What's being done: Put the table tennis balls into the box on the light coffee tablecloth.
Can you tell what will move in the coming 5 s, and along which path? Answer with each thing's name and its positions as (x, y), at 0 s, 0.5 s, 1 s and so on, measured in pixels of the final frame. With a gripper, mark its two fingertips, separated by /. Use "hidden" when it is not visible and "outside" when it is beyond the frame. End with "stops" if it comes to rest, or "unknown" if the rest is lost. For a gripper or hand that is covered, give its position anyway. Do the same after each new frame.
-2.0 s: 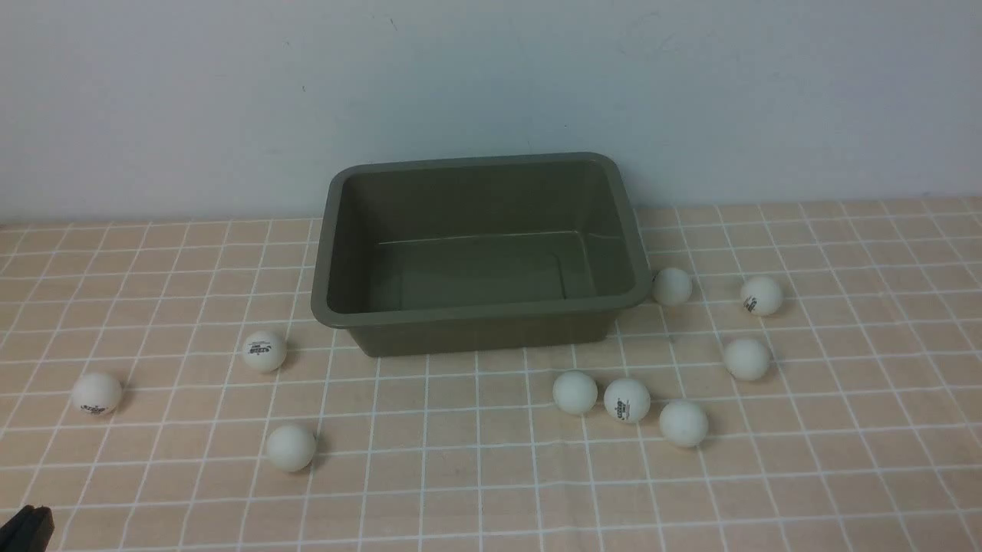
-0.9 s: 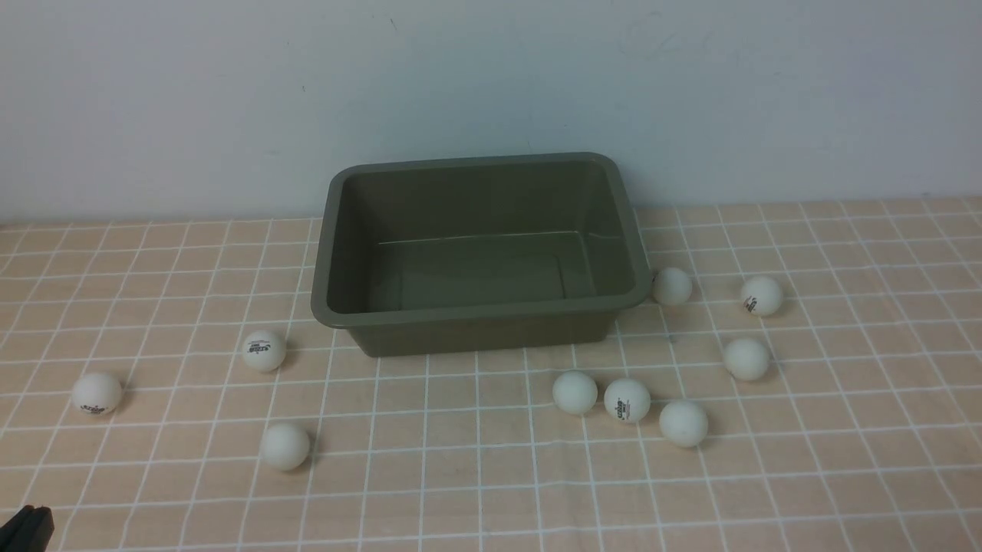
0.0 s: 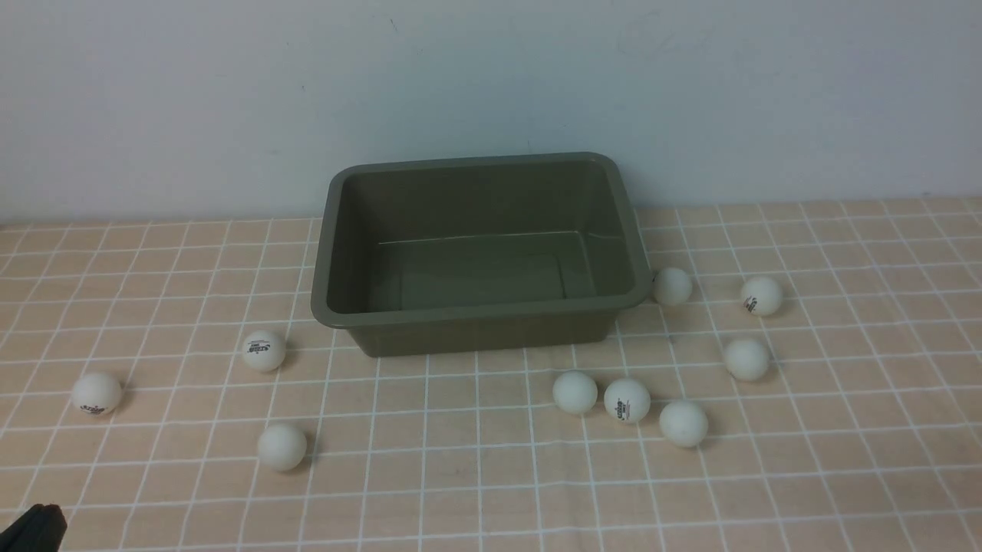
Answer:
robot's left gripper: (54, 523)/(54, 523) (39, 473)/(39, 473) outside (192, 324)/(192, 324) (233, 362)/(233, 362) (195, 401)/(195, 401) (191, 409)/(191, 409) (192, 414)/(192, 414) (184, 423)/(184, 423) (177, 441)/(177, 441) (178, 440)/(178, 440)
robot's right gripper: outside outside outside outside (843, 197)/(843, 197) (846, 227)/(846, 226) (975, 256)/(976, 256) (980, 372)/(980, 372) (820, 285)/(820, 285) (794, 230)/(796, 230) (777, 232)/(801, 225)

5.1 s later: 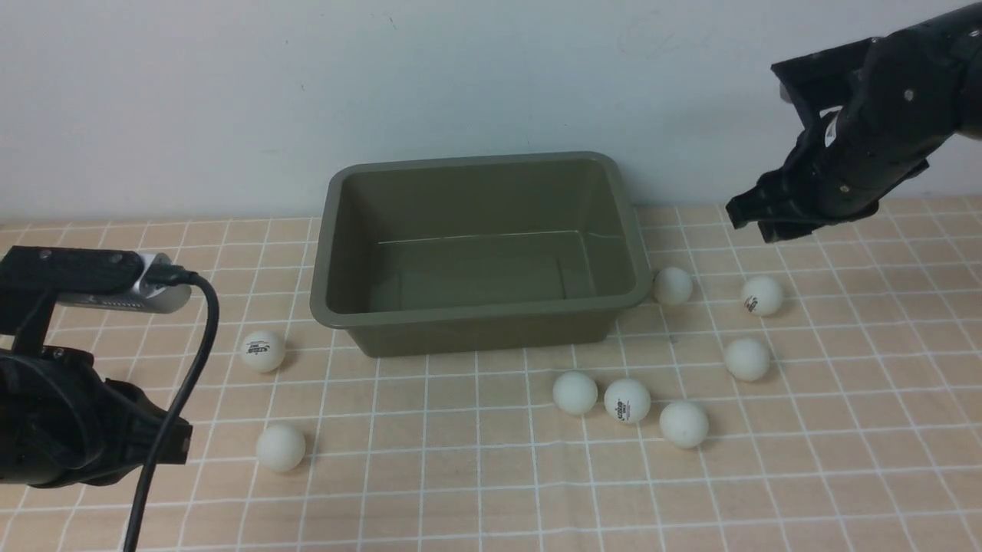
white table tennis ball: (761, 296) (761, 296) (761, 296) (761, 296) (753, 264) (658, 226) (544, 259) (504, 320) (479, 319) (455, 321) (431, 322)
robot's right gripper: (771, 233)/(804, 224) (752, 270)/(801, 257) (744, 270)/(791, 261) (733, 303)/(778, 294) (739, 283)/(776, 276) (579, 201)/(613, 201) (522, 256)/(560, 246) (582, 169)/(630, 151) (662, 224)/(711, 214) (652, 276)/(699, 267) (651, 289)/(697, 279)

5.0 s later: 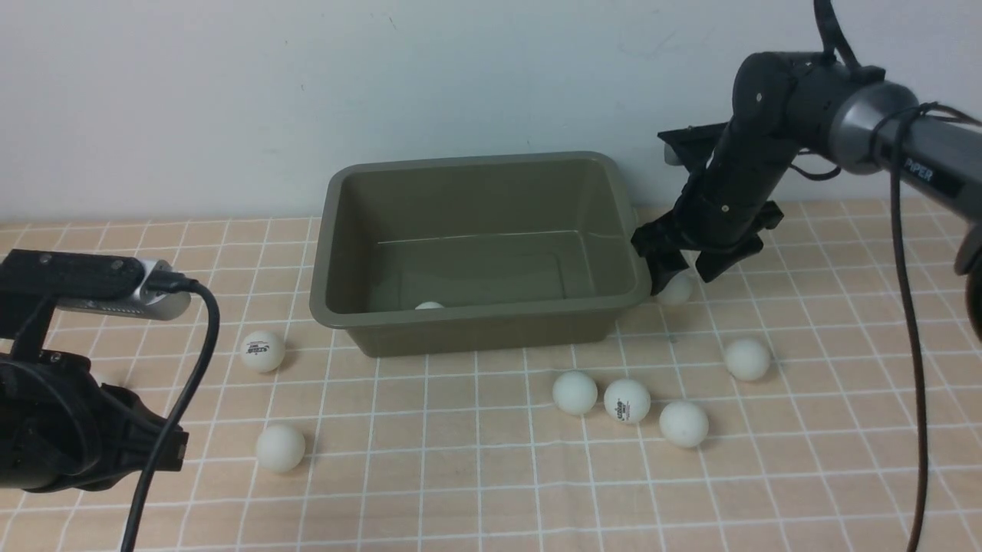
white table tennis ball: (672, 287) (672, 287) hidden hidden (544, 226) (526, 282) (503, 269) (494, 260) (491, 254) (502, 256) (507, 256)
robot's right gripper: (651, 288)/(697, 278) (652, 298)/(690, 290) (654, 302)/(687, 295) (638, 173)/(674, 168) (522, 228)/(555, 219) (528, 216)/(570, 204) (740, 58)/(800, 45) (758, 321)/(811, 307) (733, 347)/(782, 333) (728, 368)/(772, 355) (707, 257)/(745, 250)

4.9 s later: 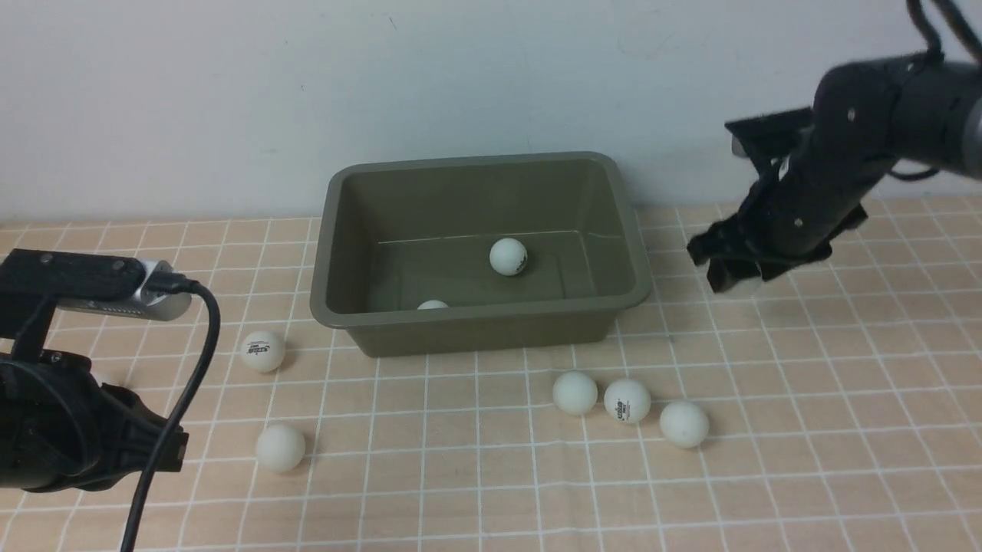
white table tennis ball: hidden (572, 253) (551, 282) (524, 279) (515, 274) (519, 278) (525, 280) stops
white table tennis ball: (683, 423) (683, 423) (683, 423) (683, 423) (683, 423) (683, 423) (683, 423) (683, 423) hidden (648, 299) (567, 233)
robot's right gripper: (719, 285)/(757, 276) (572, 223)/(607, 214) (535, 254)/(577, 239) (581, 151)/(632, 127) (703, 269)/(757, 236) (694, 409)/(736, 370) (677, 434)/(715, 397) (667, 420)/(706, 383) (670, 439)/(698, 413) (644, 333)/(672, 311) (545, 229)/(576, 217)

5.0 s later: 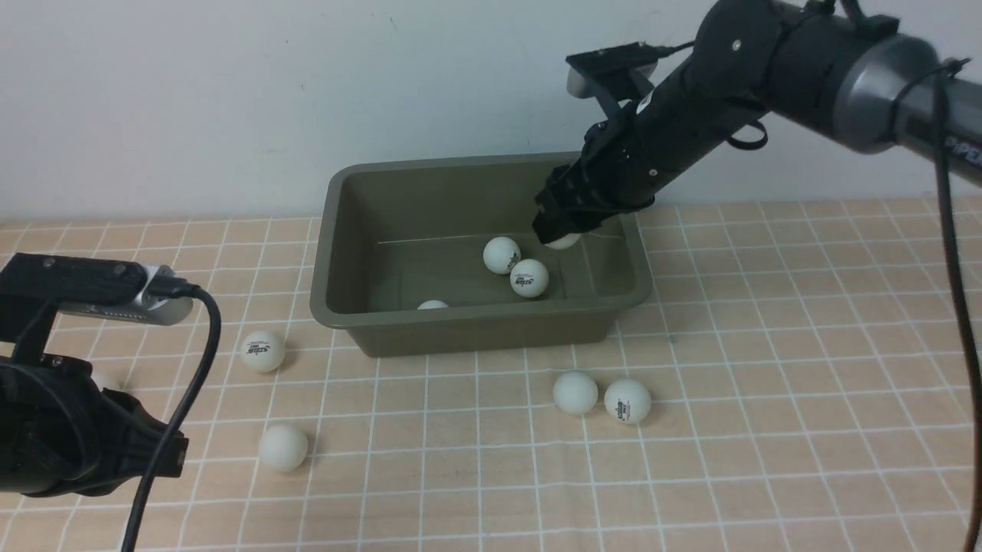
white table tennis ball: (562, 228) (535, 290) (501, 319) (484, 318) (474, 316) stops
robot's right gripper: (544, 231)/(574, 220) (534, 243)/(577, 225) (572, 218)/(613, 200) (631, 356)/(670, 336) (608, 418)/(637, 378) (608, 418)/(634, 378) (607, 406)/(632, 366) (611, 423)/(636, 383) (640, 433)/(661, 397) (621, 302)/(650, 268) (564, 231)/(596, 201)

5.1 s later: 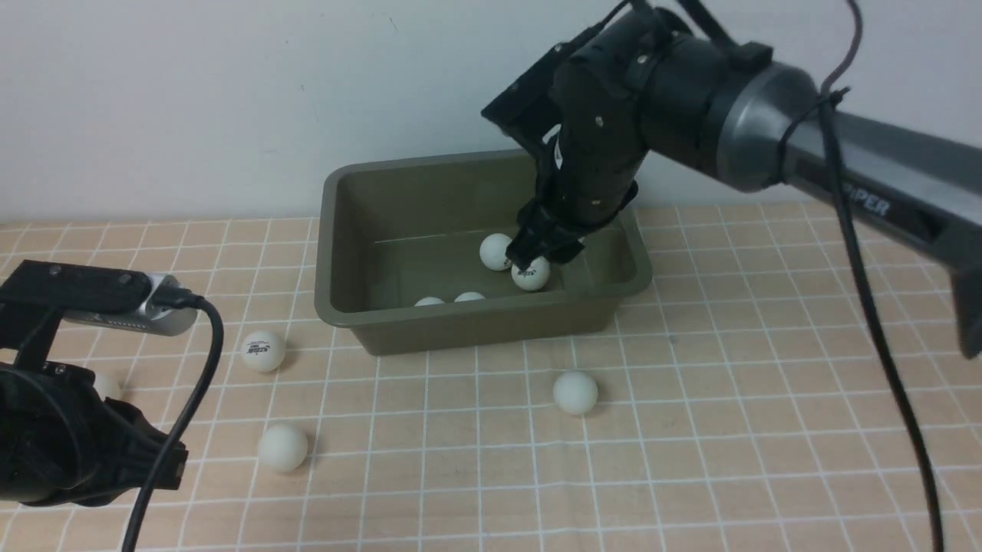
white table tennis ball: hidden (540, 299) (531, 309) (517, 308) stops
robot's right gripper: (552, 247)/(583, 218) (530, 266)/(569, 230) (554, 188)/(599, 149) (592, 301)/(638, 262) (575, 382)/(623, 351) (562, 398)/(607, 368) (556, 398)/(599, 367) (561, 404)/(593, 381) (556, 381)/(591, 358) (493, 225)/(528, 201) (477, 244)/(508, 220)

